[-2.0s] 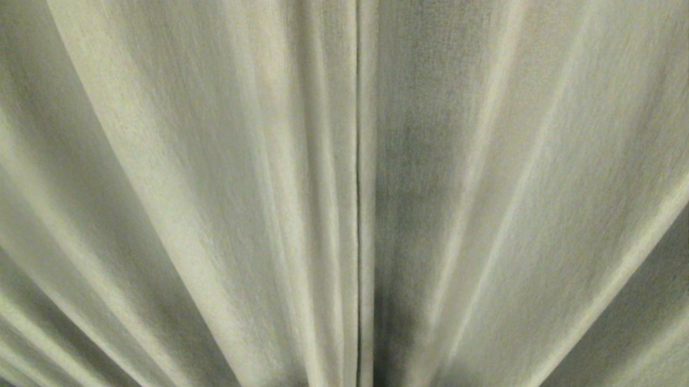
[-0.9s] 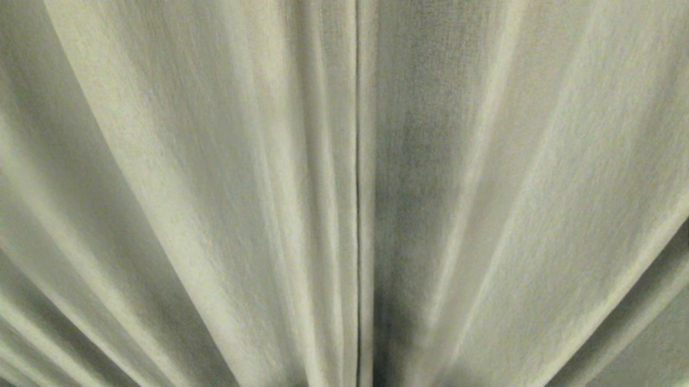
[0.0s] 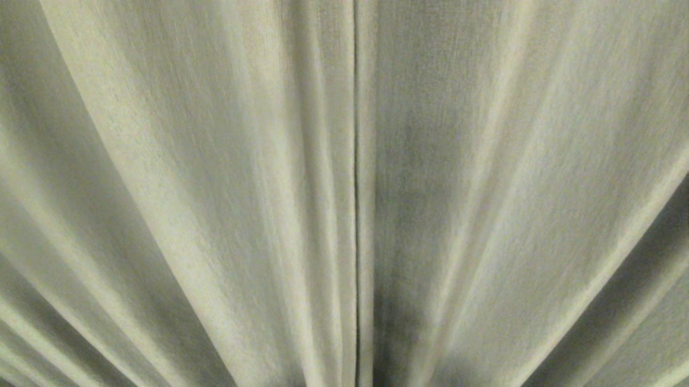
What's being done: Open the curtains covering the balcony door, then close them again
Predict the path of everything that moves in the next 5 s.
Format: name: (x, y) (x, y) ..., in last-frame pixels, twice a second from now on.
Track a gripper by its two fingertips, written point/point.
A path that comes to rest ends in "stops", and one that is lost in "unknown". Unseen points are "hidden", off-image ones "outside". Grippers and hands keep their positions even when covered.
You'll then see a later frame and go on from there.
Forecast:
beige blackout curtain: (179, 193) (179, 193) (179, 193) (179, 193) (181, 193) (183, 193) (183, 193) (167, 197) (143, 202) (107, 217) (79, 250)
beige blackout curtain: (523, 193) (525, 193) (525, 193) (524, 193) (527, 193) (535, 193) (541, 193) (546, 195) (552, 199) (565, 204) (584, 214)

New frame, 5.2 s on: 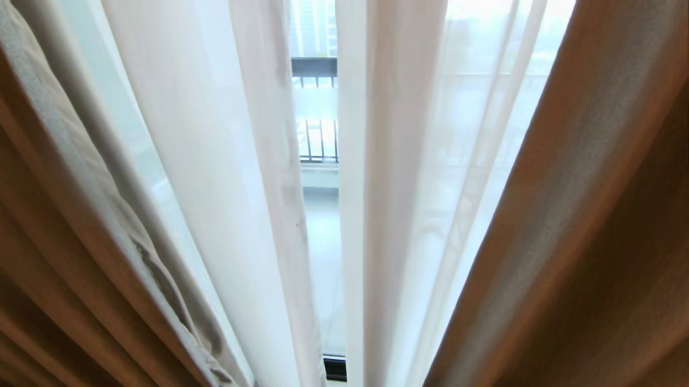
beige blackout curtain: (71, 267) (63, 284) (56, 302) (51, 315) (44, 328) (40, 335) (36, 344) (32, 353) (30, 358) stops
beige blackout curtain: (592, 218) (609, 254) (626, 291) (641, 326) (653, 347) (661, 358) (673, 373) (682, 381) (683, 382) (680, 381) hidden

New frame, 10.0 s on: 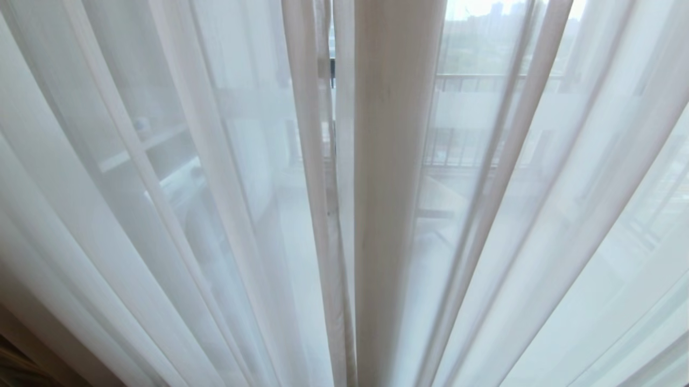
left gripper: outside outside outside (45, 61)/(47, 74) (120, 27)/(122, 38) (178, 9)/(180, 19) outside outside outside (336, 0)/(338, 2) (336, 0)/(339, 3)

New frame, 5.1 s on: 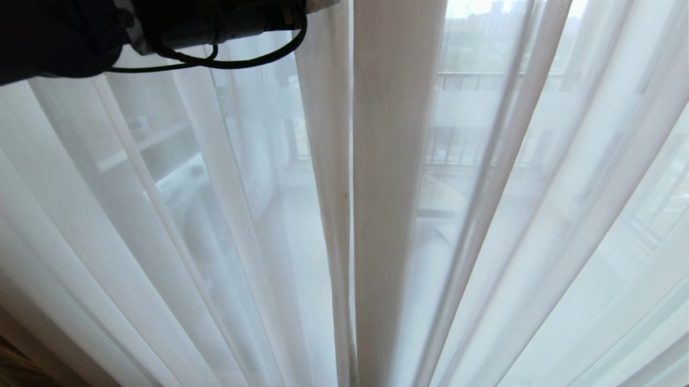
beige blackout curtain: (26, 361) (26, 361) (26, 361) (26, 361) (26, 361) (26, 361) (26, 361) (26, 361) (29, 359) (33, 357) (39, 353)
white sheer curtain: (179, 191) (175, 193) (164, 197) (148, 200) (132, 203) (121, 204) (120, 204) (123, 204) stops
white sheer curtain: (515, 193) (515, 193) (515, 193) (515, 193) (515, 193) (515, 193) (515, 193) (519, 195) (542, 200) (565, 205) (587, 215)
left gripper: (336, 0)/(339, 3) (320, 0)/(322, 3) outside outside outside outside outside outside outside outside outside

